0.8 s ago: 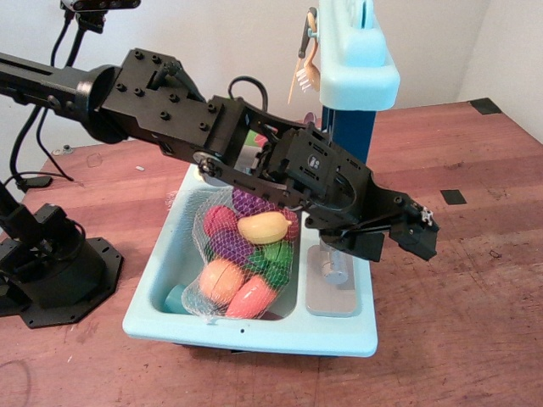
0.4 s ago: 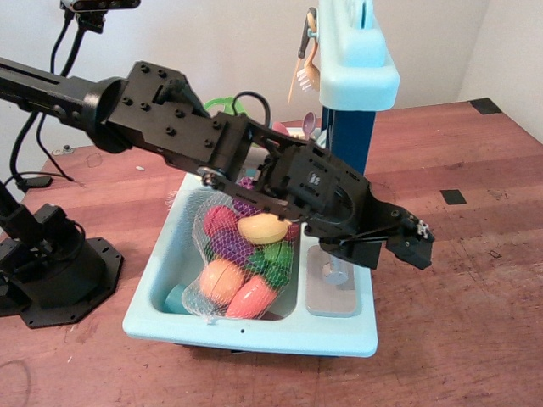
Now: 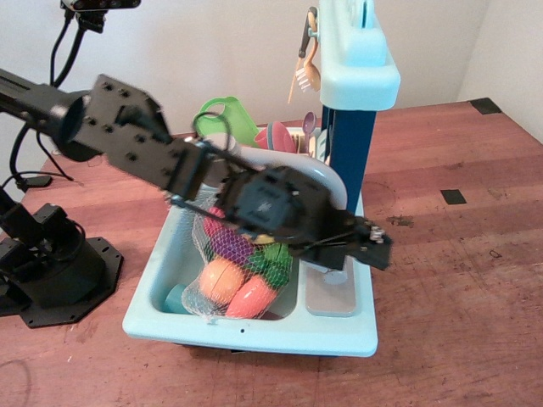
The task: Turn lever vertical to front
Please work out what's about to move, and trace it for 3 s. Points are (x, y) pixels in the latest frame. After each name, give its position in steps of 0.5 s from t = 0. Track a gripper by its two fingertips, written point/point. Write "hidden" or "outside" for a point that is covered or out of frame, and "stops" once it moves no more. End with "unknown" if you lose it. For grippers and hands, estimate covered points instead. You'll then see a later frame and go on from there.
black robot gripper: (386, 264)/(343, 265) (348, 268)/(314, 269) (310, 273)/(286, 273) (232, 270)/(208, 271) (204, 272)/(182, 274) (200, 275)/(177, 276) (200, 275)/(177, 276)

